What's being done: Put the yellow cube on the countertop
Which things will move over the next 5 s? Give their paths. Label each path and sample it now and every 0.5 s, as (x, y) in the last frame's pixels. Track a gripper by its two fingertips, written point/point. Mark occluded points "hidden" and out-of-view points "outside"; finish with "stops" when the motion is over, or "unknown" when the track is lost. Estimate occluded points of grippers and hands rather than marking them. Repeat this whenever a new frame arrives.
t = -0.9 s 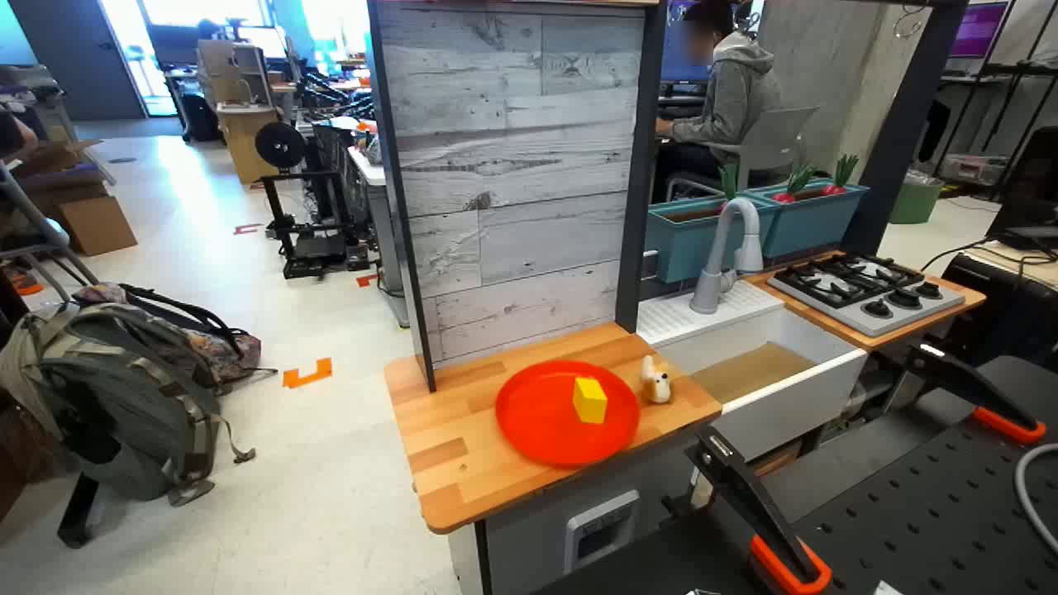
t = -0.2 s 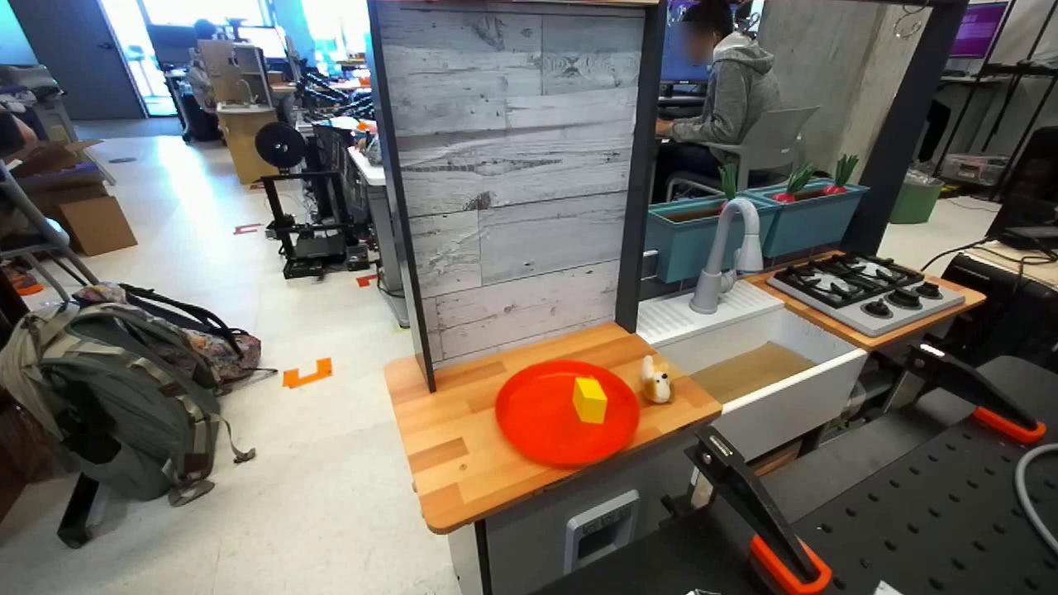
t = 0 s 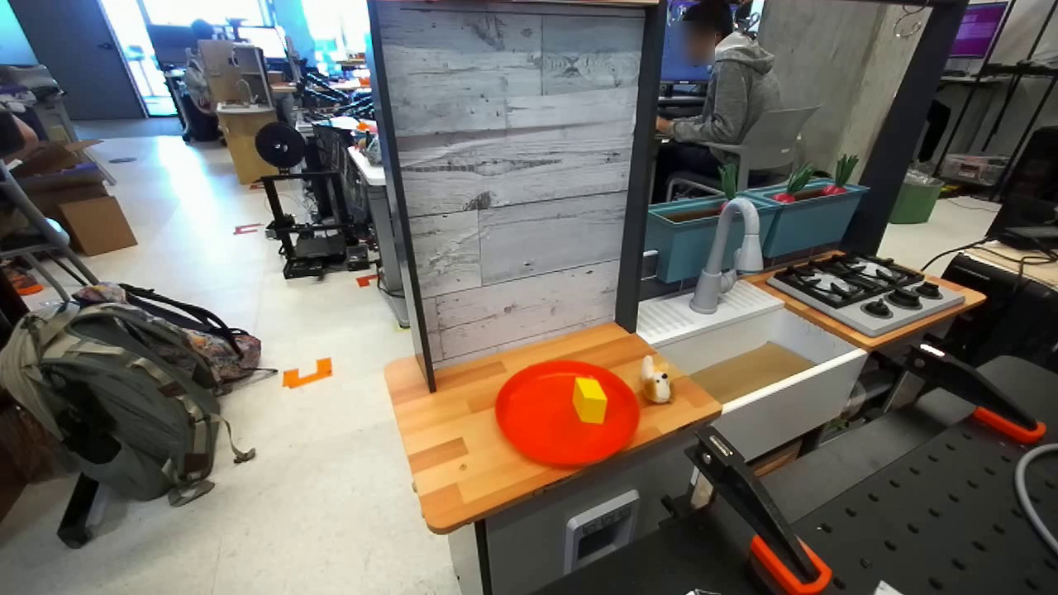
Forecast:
gripper: outside outside outside outside (996, 13)/(876, 32) (761, 216)/(664, 232) (710, 272)/(628, 285) (710, 277)/(628, 289) (684, 323)/(607, 326) (661, 359)/(591, 361) (635, 385)/(568, 388)

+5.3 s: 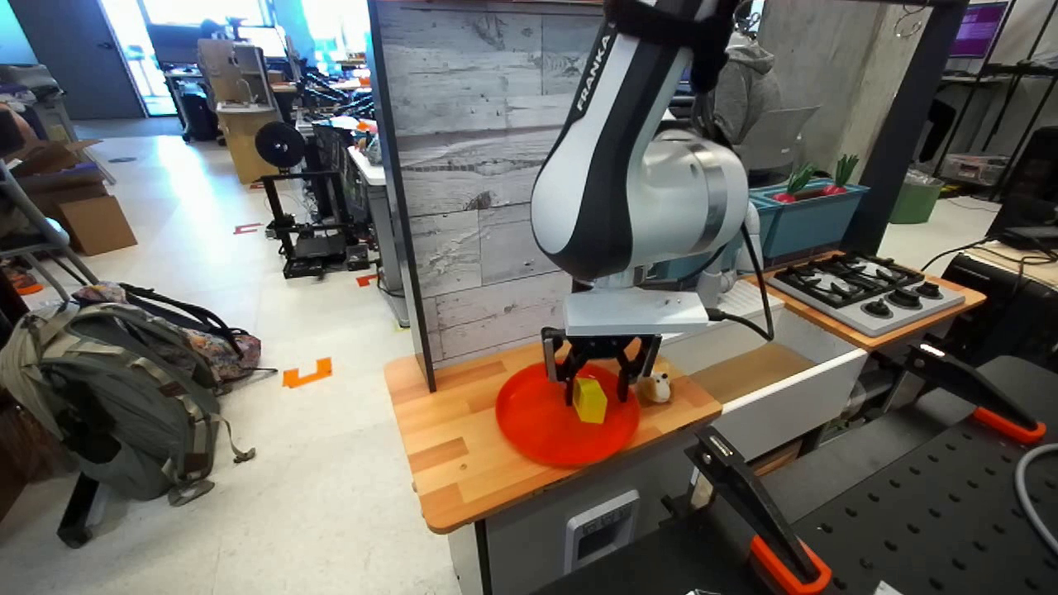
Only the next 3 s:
yellow cube: (590, 400) (589, 392) (598, 338) (615, 305) (620, 324) (617, 345) (617, 347)
gripper: (620, 398)/(570, 402) (597, 394)/(577, 395) (601, 329)/(580, 327) (629, 300)/(609, 297) (628, 329)/(609, 326) (626, 347)/(606, 345) (641, 345)/(590, 339)

